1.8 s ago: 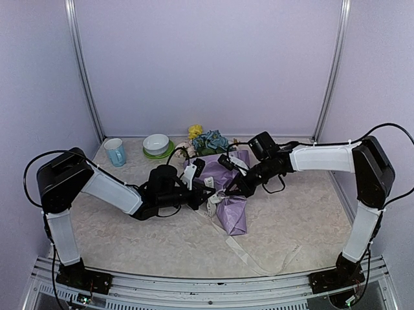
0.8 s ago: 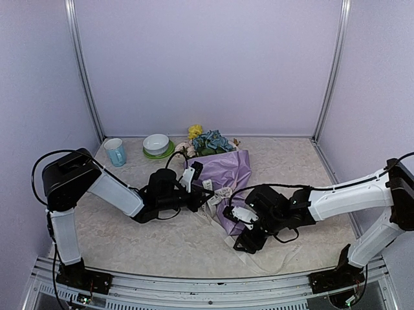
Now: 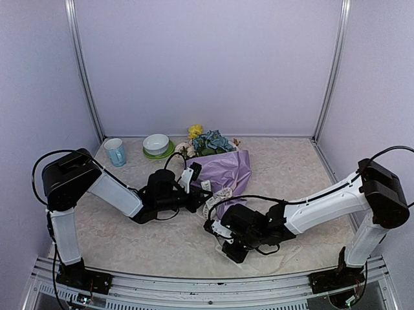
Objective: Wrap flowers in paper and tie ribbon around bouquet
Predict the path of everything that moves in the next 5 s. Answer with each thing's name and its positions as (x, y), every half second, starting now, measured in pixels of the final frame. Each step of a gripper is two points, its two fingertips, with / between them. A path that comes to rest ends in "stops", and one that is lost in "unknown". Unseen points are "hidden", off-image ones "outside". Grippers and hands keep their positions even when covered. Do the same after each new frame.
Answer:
cream printed ribbon: (231, 229) (231, 218) (234, 216) (235, 216) (235, 216) (235, 215) (234, 211) (234, 211) (233, 213) stops
robot's left gripper: (211, 194)/(211, 194) (211, 192)/(211, 193) (200, 190)/(207, 191) (174, 200)/(189, 192) (217, 184)/(237, 193) (210, 192)/(232, 205) (216, 187)/(230, 195) (223, 193)/(224, 193) (217, 200)/(217, 200) (219, 202)/(219, 202) (219, 205)/(219, 205)
robot's right gripper: (224, 252)/(224, 251) (228, 207)/(229, 207) (239, 197)/(239, 197) (238, 198)/(238, 197) (229, 195)/(229, 194) (226, 188)/(226, 188) (224, 187)/(224, 187) (224, 188)/(224, 188) (227, 180)/(233, 179) (224, 192)/(229, 187) (226, 191)/(227, 190)

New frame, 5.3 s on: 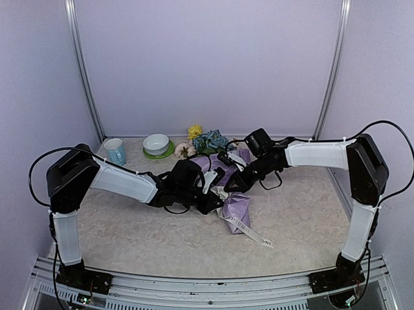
cream printed ribbon: (234, 216) (223, 220) (220, 217) (219, 216) (219, 216) (219, 217) (220, 218) (219, 217) (218, 215) (218, 213) (219, 208)
robot's left gripper: (222, 204)/(222, 204) (221, 202)/(221, 202) (221, 201)/(221, 202) (221, 201)/(221, 201) (222, 201)/(222, 201) (221, 202)/(222, 202) (209, 194)/(217, 200) (183, 195)/(195, 198) (192, 197)/(198, 199) (193, 196)/(193, 196) (186, 200)/(186, 200)
robot's right gripper: (225, 190)/(225, 190) (225, 193)/(225, 193) (222, 182)/(225, 179) (223, 192)/(225, 190) (222, 198)/(224, 195) (223, 196)/(223, 196) (227, 191)/(227, 191) (227, 191)/(228, 191) (228, 191)/(228, 191) (234, 188)/(234, 188) (254, 191)/(255, 191)

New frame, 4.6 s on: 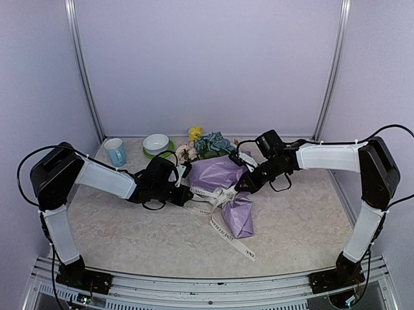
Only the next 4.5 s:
cream printed ribbon: (218, 213) (220, 207) (218, 203) (213, 202) stops
robot's left gripper: (192, 196)/(192, 196) (186, 201)/(186, 201) (193, 193)/(193, 193) (176, 208)/(176, 208) (174, 206)/(175, 206) (173, 203)/(174, 203) (174, 193)/(174, 193) (173, 207)/(173, 208) (173, 209)/(173, 209) (166, 201)/(177, 204)
robot's right gripper: (236, 189)/(237, 189) (257, 192)/(257, 192) (263, 196)/(264, 196) (268, 201)/(268, 201) (272, 202)/(272, 202) (272, 203)/(272, 203) (274, 202)/(274, 202) (275, 201)/(275, 201) (276, 201)/(276, 201) (271, 198)/(283, 197)

